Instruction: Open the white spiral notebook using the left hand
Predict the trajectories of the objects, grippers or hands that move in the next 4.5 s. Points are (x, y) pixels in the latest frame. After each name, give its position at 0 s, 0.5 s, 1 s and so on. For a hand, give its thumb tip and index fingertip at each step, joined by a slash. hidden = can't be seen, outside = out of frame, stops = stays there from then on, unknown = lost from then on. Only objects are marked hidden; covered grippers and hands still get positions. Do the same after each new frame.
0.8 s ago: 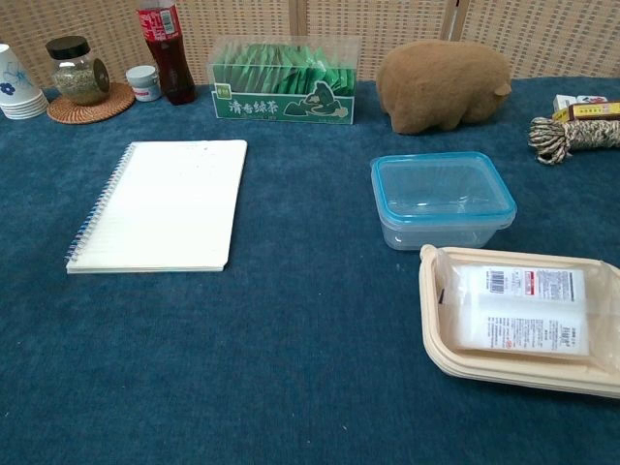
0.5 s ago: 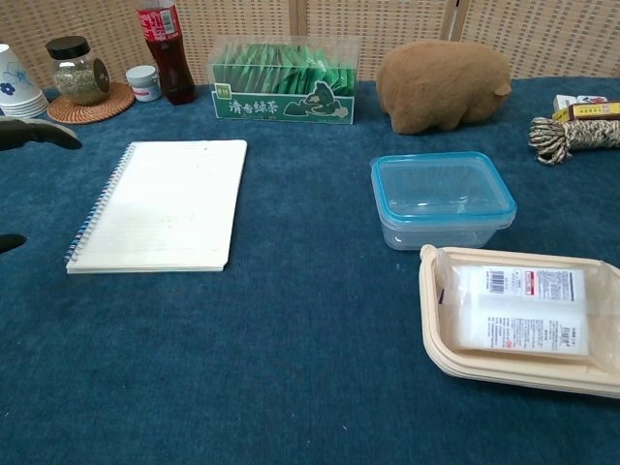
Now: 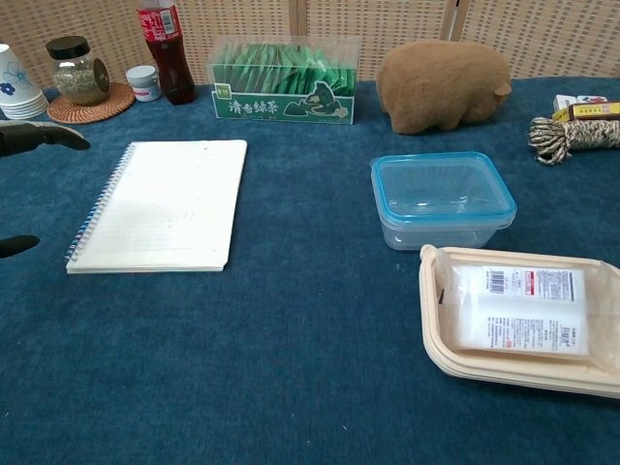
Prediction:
white spiral notebook: (166, 205) (166, 205) (166, 205) (166, 204) (163, 199) (158, 188) (137, 176) (110, 182) (110, 188) (110, 188)
left five-fingered robot hand: (38, 239)/(89, 146) (102, 264)/(151, 179) (167, 267)/(211, 191) (193, 268)/(233, 200) (192, 257)/(225, 183) (159, 218)/(182, 137) (135, 190)/(152, 107) outside outside outside

